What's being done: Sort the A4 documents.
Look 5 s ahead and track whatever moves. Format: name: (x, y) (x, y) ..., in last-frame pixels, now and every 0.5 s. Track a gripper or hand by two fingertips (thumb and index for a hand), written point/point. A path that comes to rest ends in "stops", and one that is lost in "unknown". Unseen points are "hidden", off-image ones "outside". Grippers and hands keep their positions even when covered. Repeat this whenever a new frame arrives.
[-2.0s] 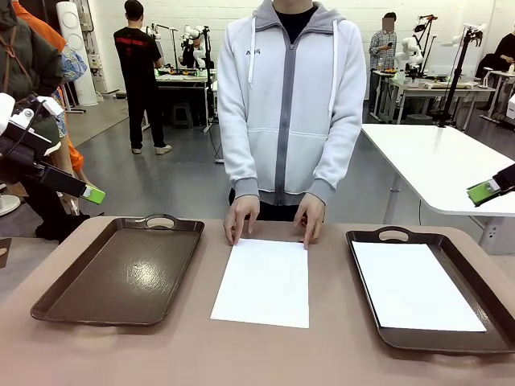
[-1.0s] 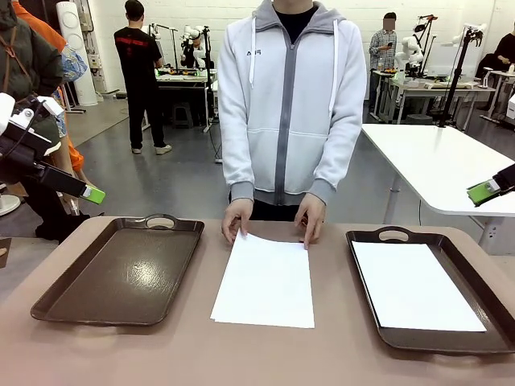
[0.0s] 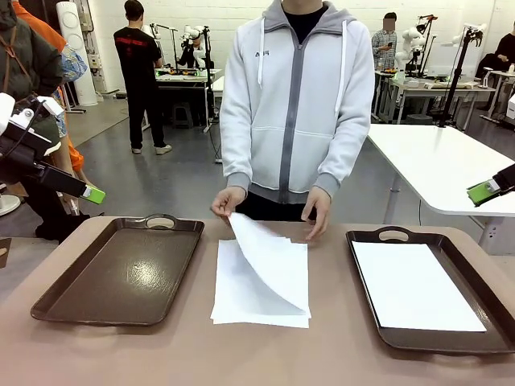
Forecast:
white A4 sheet: (271, 261) (290, 200) (287, 186) (285, 181) (283, 178) (292, 175) (298, 174) (292, 173) (286, 172) (281, 171) (279, 170)
hand on the left: (228, 215)/(224, 216) (245, 182)/(241, 186) (252, 178)/(243, 182) (247, 177)/(238, 181) (219, 184)/(212, 192) (175, 198)/(151, 214) (173, 201)/(148, 217) (171, 203)/(147, 217) stops
hand on the right: (303, 219)/(307, 239) (304, 185)/(316, 189) (308, 180)/(319, 183) (307, 178)/(315, 183) (308, 176)/(313, 182) (315, 172)/(324, 179) (320, 170)/(330, 175) (314, 168)/(323, 173) (307, 167)/(317, 172) (301, 165)/(313, 170) (298, 164)/(310, 169)
robot's left gripper: (100, 198)/(83, 189) (100, 198)/(83, 189) (100, 198)/(83, 189) (100, 198)/(83, 189) (100, 198)/(83, 189) (100, 198)/(83, 189) (100, 198)/(83, 189) (100, 198)/(83, 189) (104, 200)/(87, 193) (145, 189)/(126, 196) (190, 158)/(179, 182)

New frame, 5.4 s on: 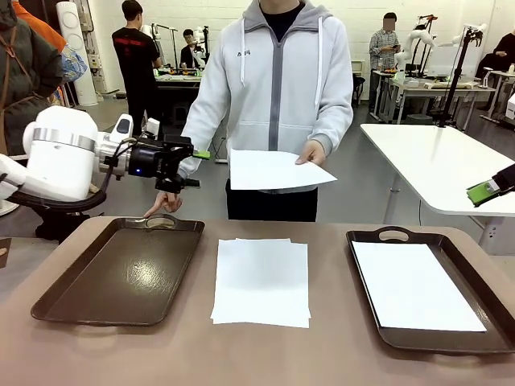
robot's left gripper: (210, 155)/(202, 182) (230, 151)/(226, 181) (240, 153)/(237, 185) (244, 149)/(241, 183) (247, 151)/(244, 178) (249, 161)/(248, 170) (248, 166)/(248, 166) stops

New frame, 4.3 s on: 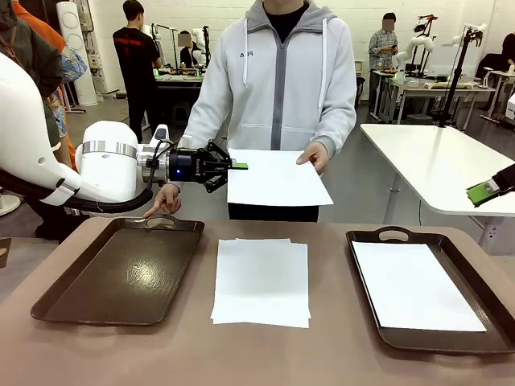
white A4 sheet: (276, 177) (275, 179) (262, 191) (225, 213) (175, 226) (155, 239) (148, 249) (140, 258) (136, 263) stops
hand on the right: (297, 162)/(311, 170) (301, 165)/(313, 173) (304, 174)/(309, 181) (301, 193)/(298, 199) (313, 212)/(318, 216) (322, 219)/(328, 222) stops
robot's left gripper: (246, 166)/(246, 167) (246, 166)/(246, 167) (247, 168)/(247, 168) (214, 178)/(213, 179) (165, 191)/(165, 191) (145, 214)/(145, 214) (134, 228)/(134, 228) (124, 239)/(123, 240) (124, 240)/(123, 240) (125, 243)/(125, 243) (126, 245)/(117, 252)

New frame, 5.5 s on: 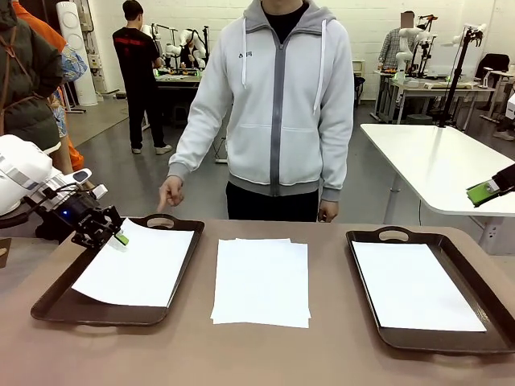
hand on the left: (174, 199)/(159, 212) (209, 206)/(203, 212) (220, 210)/(215, 216) (224, 210)/(219, 216) (227, 209)/(221, 214) (227, 209)/(221, 214) (226, 211)/(220, 216) (224, 213)/(219, 218) (224, 213)/(219, 218) (223, 210)/(216, 215) (216, 191)/(209, 199)
hand on the right: (319, 217)/(326, 221) (319, 218)/(326, 222) (319, 219)/(326, 222) (319, 219)/(326, 222) (319, 219)/(326, 222) (319, 219)/(326, 222) (320, 219)/(327, 222) (321, 220)/(328, 223) (321, 220)/(328, 223) (319, 216)/(324, 219) (315, 197)/(316, 203)
robot's left gripper: (127, 241)/(112, 253) (126, 232)/(103, 251) (124, 230)/(100, 249) (124, 228)/(101, 247) (124, 228)/(101, 247) (127, 228)/(104, 246) (159, 179)/(140, 188) (108, 145)/(101, 151) (127, 142)/(118, 141) (135, 151)/(121, 157) (139, 174)/(132, 172)

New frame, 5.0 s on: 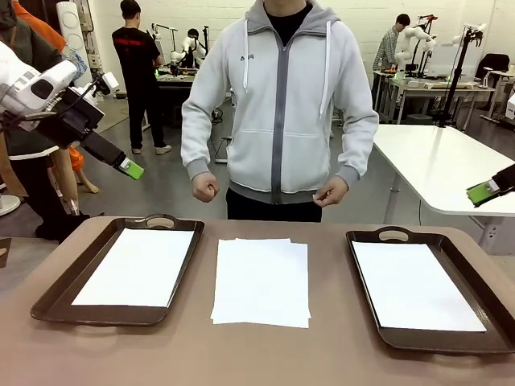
white A4 sheet: (258, 281) (258, 281) (258, 281) (256, 277) (258, 236) (253, 197) (256, 181) (264, 178) (257, 178) (243, 178) (240, 182)
hand on the left: (216, 191)/(209, 199) (220, 219)/(210, 223) (224, 234)/(217, 242) (223, 231)/(217, 235) (227, 194)/(222, 200) (229, 168)/(223, 173) (229, 166)/(224, 176) (237, 170)/(228, 172) (229, 172)/(219, 173) (214, 175)/(204, 174) (213, 176)/(202, 175)
hand on the right: (315, 197)/(316, 203) (306, 220)/(310, 238) (294, 225)/(300, 242) (291, 226)/(295, 241) (289, 204)/(294, 214) (282, 184)/(293, 188) (288, 175)/(298, 181) (293, 173)/(304, 178) (354, 208)/(378, 217) (375, 220)/(405, 231) (381, 220)/(409, 232)

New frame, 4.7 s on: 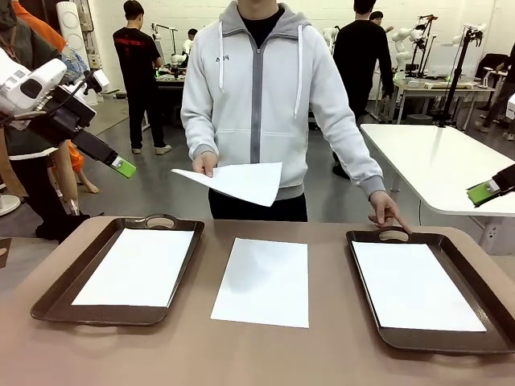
white A4 sheet: (237, 181) (242, 183) (251, 175) (254, 175) (255, 175) (260, 184) (263, 185) (265, 188) (268, 194) stops
hand on the left: (210, 176)/(200, 175) (216, 175)/(204, 176) (228, 170)/(218, 172) (231, 169)/(221, 171) (233, 168)/(222, 170) (232, 171)/(222, 175) (233, 172)/(223, 175) (235, 173)/(225, 176) stops
robot's right gripper: (473, 202)/(470, 198) (473, 202)/(470, 198) (473, 202)/(470, 198) (453, 217)/(452, 208) (403, 211)/(402, 190) (356, 196)/(356, 167) (324, 205)/(323, 173) (299, 205)/(299, 172) (294, 199)/(295, 168) (291, 196)/(292, 172) (289, 189)/(290, 179)

